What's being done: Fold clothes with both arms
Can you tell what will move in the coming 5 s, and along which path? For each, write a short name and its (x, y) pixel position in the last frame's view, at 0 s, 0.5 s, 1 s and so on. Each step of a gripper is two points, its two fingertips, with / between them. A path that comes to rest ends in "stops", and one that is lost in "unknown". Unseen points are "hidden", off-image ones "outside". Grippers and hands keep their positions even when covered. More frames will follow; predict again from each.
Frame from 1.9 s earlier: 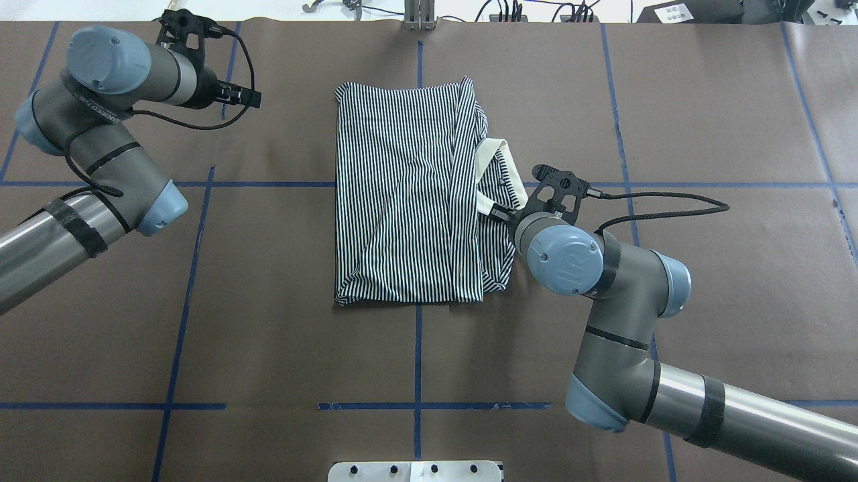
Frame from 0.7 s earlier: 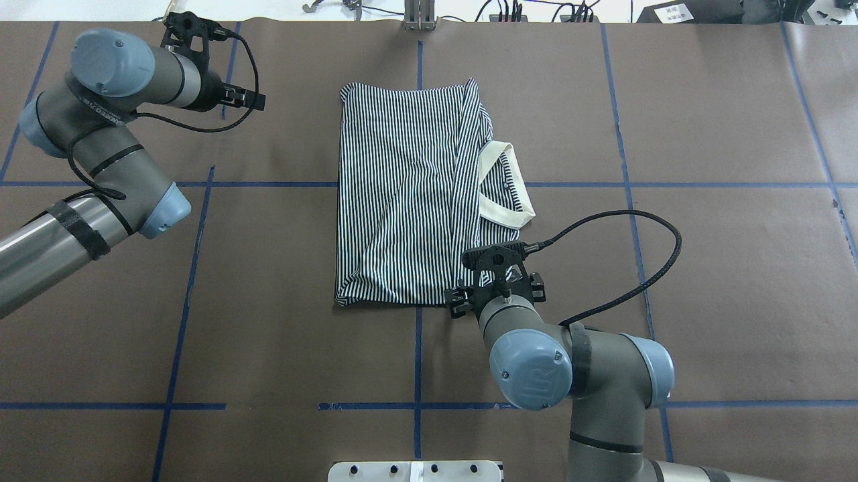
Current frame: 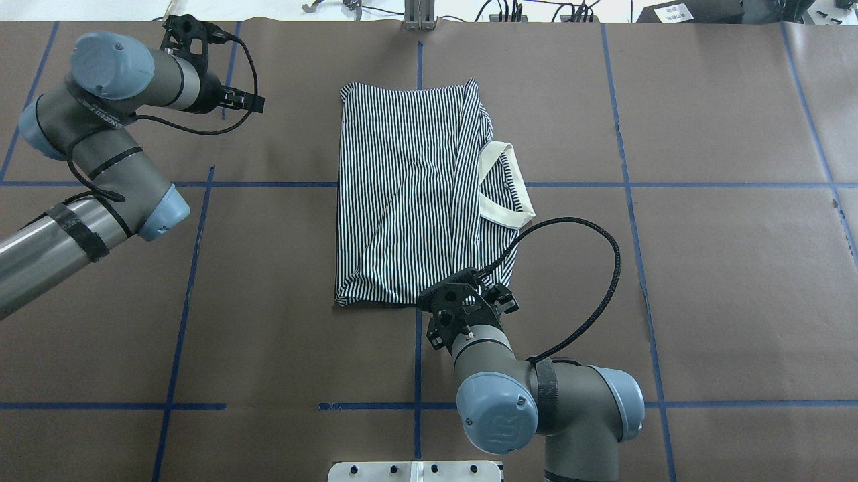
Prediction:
robot's right gripper: (450, 303)/(482, 286) (453, 304)/(478, 289) (456, 305)/(475, 292) (458, 302)/(471, 293) (460, 297)/(467, 291) (460, 287)/(460, 287) (472, 281)/(472, 281) (516, 294)/(516, 294) (496, 301)/(523, 291) (472, 247)/(515, 237) (459, 208)/(476, 205)

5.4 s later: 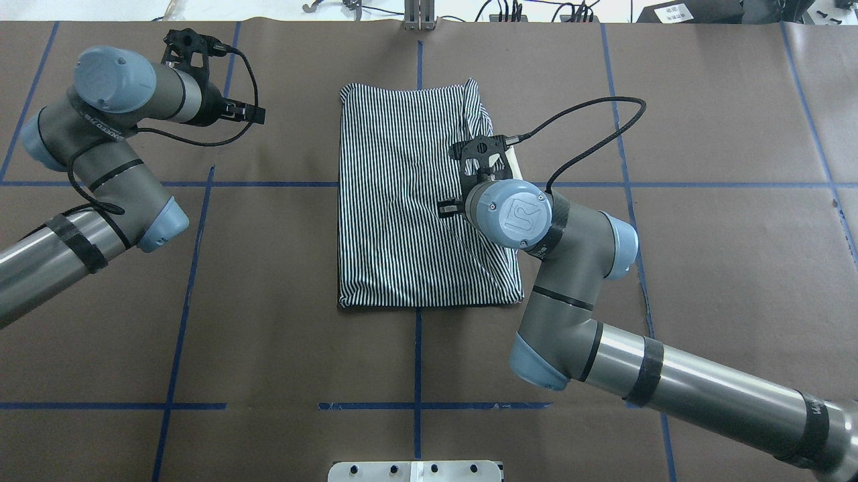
robot's left gripper: (219, 110)/(262, 119) (219, 111)/(262, 119) (219, 110)/(262, 119) (220, 111)/(263, 119) (221, 111)/(264, 120) (228, 109)/(271, 116) (274, 162)/(317, 162) (318, 242)/(358, 231) (340, 273)/(365, 261) (339, 280)/(365, 268) (334, 287)/(361, 274)
robot's right gripper: (462, 201)/(476, 199) (471, 200)/(486, 196) (474, 199)/(478, 198) (485, 199)/(485, 199) (514, 205)/(514, 205) (512, 197)/(536, 192) (526, 208)/(571, 202) (553, 221)/(597, 227) stops

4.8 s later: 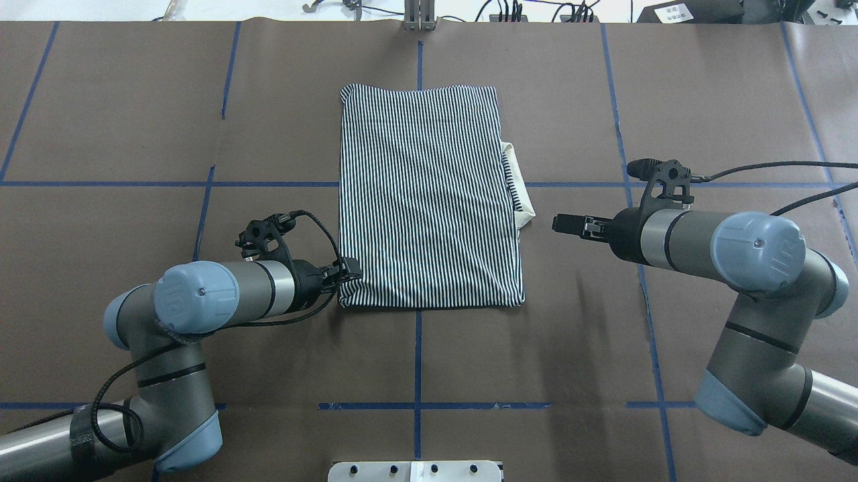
robot's left gripper: (335, 284)/(361, 272) (337, 293)/(364, 280) (346, 293)/(365, 284) (353, 294)/(362, 290) (358, 293)/(359, 292) stops
robot's right gripper: (556, 222)/(600, 230) (556, 223)/(600, 230) (557, 222)/(601, 230) (557, 223)/(601, 231) (528, 229)/(568, 245) (484, 263)/(518, 280) (482, 284)/(514, 300) (478, 282)/(508, 297) stops

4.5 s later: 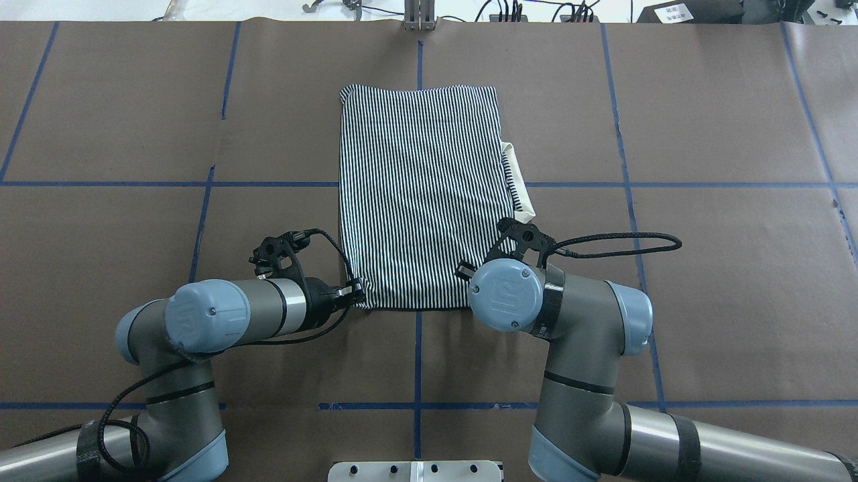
striped shirt with white collar: (429, 198) (428, 199) (428, 199) (426, 201) (422, 247) (419, 264) (418, 260) (418, 257) stops
robot's left gripper: (361, 296)/(362, 295) (360, 296)/(361, 295) (361, 296)/(362, 295) (365, 297)/(367, 296) (360, 307)/(362, 306) (340, 327)/(342, 326) (346, 291)/(348, 290) (333, 238)/(335, 238) (339, 205)/(341, 204) stops
robot's right gripper: (483, 279)/(511, 293) (483, 280)/(509, 292) (492, 284)/(495, 286) (487, 280)/(490, 282) (490, 298)/(494, 300) (501, 332)/(505, 335) (496, 291)/(500, 293) (479, 251)/(482, 253) (469, 226)/(472, 228) (472, 217)/(475, 219) (470, 212)/(473, 214)

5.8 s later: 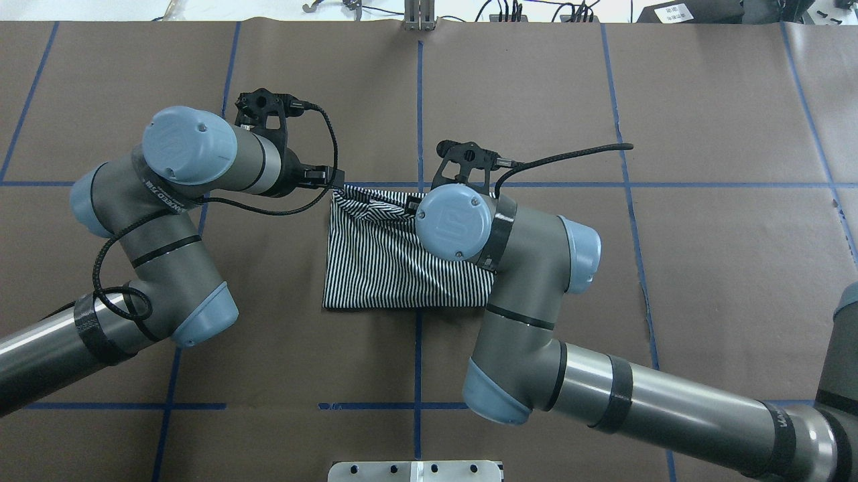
robot's left gripper: (290, 180)/(336, 183) (288, 180)/(336, 183) (288, 181)/(336, 184) (292, 187)/(340, 188) (327, 213)/(374, 212) (340, 230)/(387, 230) (340, 219)/(386, 218) (311, 177)/(356, 176) (284, 131)/(329, 136) (274, 122)/(318, 131) (274, 123)/(317, 131)
robot's right gripper: (430, 205)/(479, 218) (428, 233)/(477, 236) (470, 193)/(516, 195) (511, 139)/(558, 140) (503, 131)/(550, 132) (503, 131)/(550, 132) (507, 133)/(554, 134) (510, 138)/(557, 139) (495, 142)/(542, 144) (455, 196)/(507, 202) (468, 260)/(521, 265)

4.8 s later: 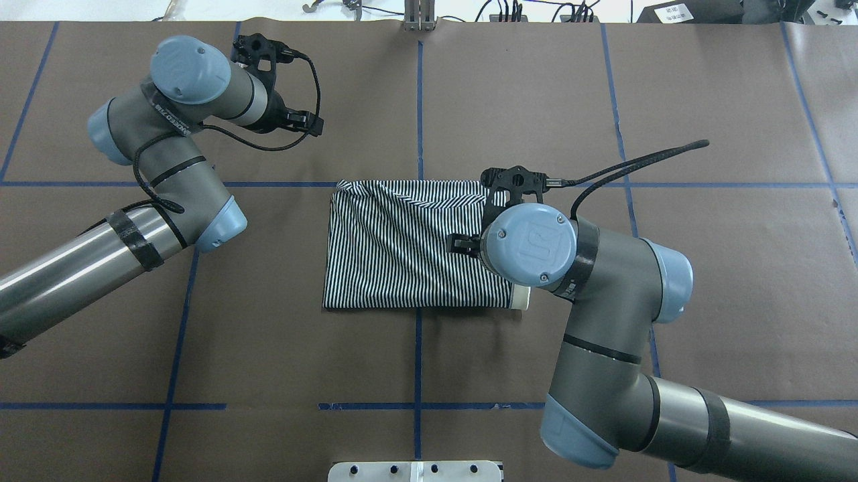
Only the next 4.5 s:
robot's left gripper: (273, 123)/(316, 131) (274, 124)/(317, 132) (272, 126)/(315, 134) (272, 126)/(315, 134) (272, 127)/(315, 135) (259, 134)/(302, 143) (196, 114)/(240, 132) (5, 89)/(57, 122) outside outside
robot's right gripper: (467, 245)/(520, 251) (471, 274)/(524, 279) (475, 281)/(526, 285) (474, 286)/(524, 290) (472, 280)/(522, 284) (507, 219)/(562, 221) (655, 151)/(714, 140) (856, 176)/outside outside outside

